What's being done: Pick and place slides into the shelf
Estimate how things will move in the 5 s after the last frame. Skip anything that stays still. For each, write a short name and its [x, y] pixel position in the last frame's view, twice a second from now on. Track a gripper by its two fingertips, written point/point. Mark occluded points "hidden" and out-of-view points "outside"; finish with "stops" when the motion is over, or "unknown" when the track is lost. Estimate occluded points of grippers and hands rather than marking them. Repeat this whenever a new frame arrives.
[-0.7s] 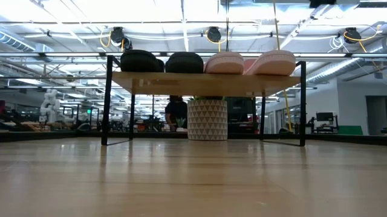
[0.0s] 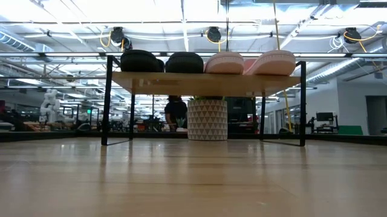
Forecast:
robot's left gripper: outside outside outside outside [109, 14]/outside [82, 13]/outside [75, 27]/[65, 8] [75, 50]/[69, 35] [77, 64]/[72, 52] [83, 55]/[74, 42] [84, 56]/[76, 42]
robot's right gripper: outside outside outside outside outside outside outside/[330, 9] [352, 0]/[330, 19] [352, 0]/[330, 20] [360, 6]/[336, 25] [353, 11]/[331, 29]

